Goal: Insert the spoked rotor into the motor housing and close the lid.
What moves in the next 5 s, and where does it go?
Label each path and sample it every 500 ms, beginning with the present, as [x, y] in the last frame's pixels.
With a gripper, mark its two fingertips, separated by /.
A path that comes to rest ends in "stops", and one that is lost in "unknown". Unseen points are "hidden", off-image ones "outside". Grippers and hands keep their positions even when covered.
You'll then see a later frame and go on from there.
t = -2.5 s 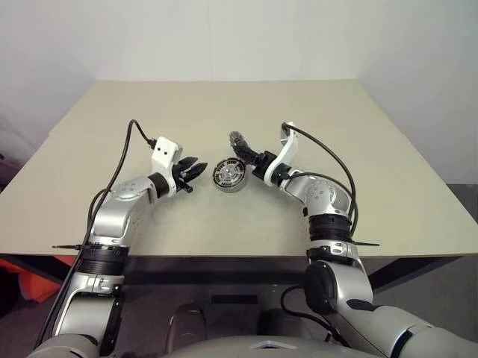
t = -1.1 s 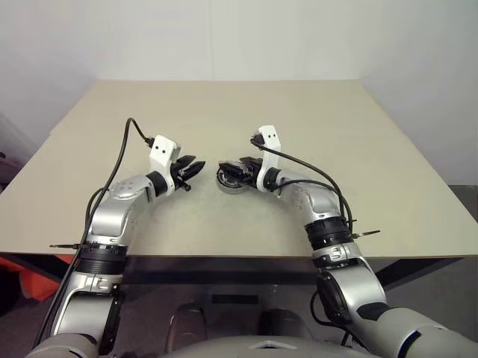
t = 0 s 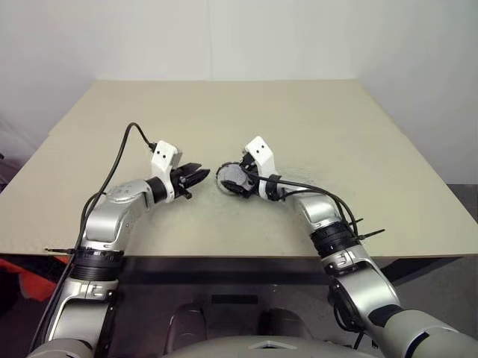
grey round lid: [232, 177] [232, 175] [231, 174] [229, 173] stops
left gripper: [211, 170]/[202, 164] [207, 175]/[198, 169] [204, 176]/[195, 171] [201, 179]/[193, 174] stops
right gripper: [220, 182]/[229, 172] [219, 180]/[228, 172] [218, 176]/[227, 171] [217, 172]/[225, 170] stops

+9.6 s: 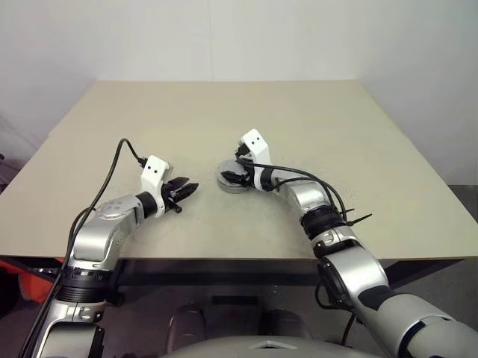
left gripper: [199, 183]/[190, 178] [198, 183]/[189, 178] [198, 183]/[189, 178] [198, 184]/[189, 179] [198, 185]/[189, 180] [203, 183]/[194, 179] [219, 170]/[210, 169] [223, 169]/[216, 168] [225, 173]/[218, 172] stops
right gripper: [220, 173]/[228, 171] [220, 172]/[227, 170] [220, 173]/[228, 171] [220, 173]/[228, 171] [220, 174]/[227, 171] [220, 175]/[227, 172] [221, 175]/[228, 172] [222, 174]/[230, 172] [223, 174]/[231, 172] [234, 164]/[247, 161] [251, 147]/[273, 144]

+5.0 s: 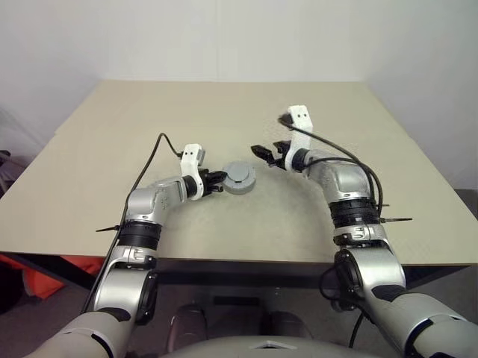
grey round lid: [239, 174] [240, 174] [236, 174] [235, 172] [233, 170] [230, 167] [220, 158] [211, 149] [209, 145] [210, 147] [192, 152]
grey motor housing: [239, 179] [240, 179] [236, 179] [235, 177] [233, 176] [230, 172] [220, 163] [211, 155] [209, 151] [210, 152] [192, 157]
left gripper: [227, 174]/[221, 172] [227, 174]/[221, 172] [225, 174]/[220, 172] [223, 173]/[217, 172] [221, 173]/[215, 172] [217, 169]/[211, 169] [206, 154]/[204, 161] [195, 139]/[198, 152] [207, 130]/[207, 146] [208, 131]/[209, 148] [186, 139]/[188, 155]
right gripper: [251, 147]/[273, 144] [255, 165]/[270, 180] [243, 172]/[256, 188] [232, 165]/[240, 181] [230, 167]/[238, 181] [227, 165]/[235, 178] [218, 156]/[226, 170] [210, 147]/[217, 161] [208, 142]/[214, 157] [211, 138]/[217, 157] [222, 132]/[231, 151]

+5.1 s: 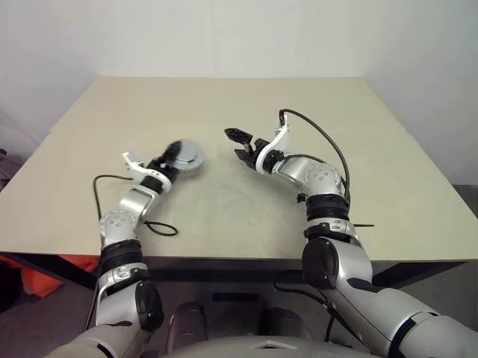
grey round lid: [187, 154] [134, 167] [120, 176] [116, 177] stops
grey motor housing: [187, 158] [135, 171] [121, 180] [116, 181] stops
left gripper: [180, 141]/[183, 157] [124, 156]/[129, 171] [91, 161]/[96, 176] [130, 162]/[125, 167] [210, 172]/[191, 160] [216, 169]/[198, 157] [223, 167]/[204, 154] [227, 164]/[208, 152] [227, 162]/[208, 149] [228, 160]/[209, 147] [229, 159]/[210, 146]
right gripper: [224, 131]/[234, 150] [225, 132]/[236, 151] [223, 136]/[234, 154] [240, 145]/[255, 150] [269, 161]/[288, 145] [270, 163]/[289, 148] [271, 165]/[290, 151] [274, 162]/[294, 148] stops

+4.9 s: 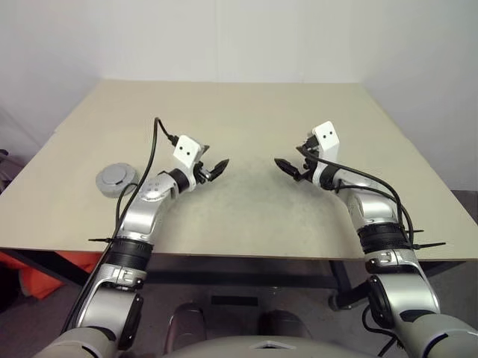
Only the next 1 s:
left gripper: [229, 159]/[210, 146] [229, 158]/[210, 145] [218, 155]/[199, 142]
right gripper: [274, 159]/[296, 148] [275, 160]/[297, 149] [265, 164]/[287, 153]

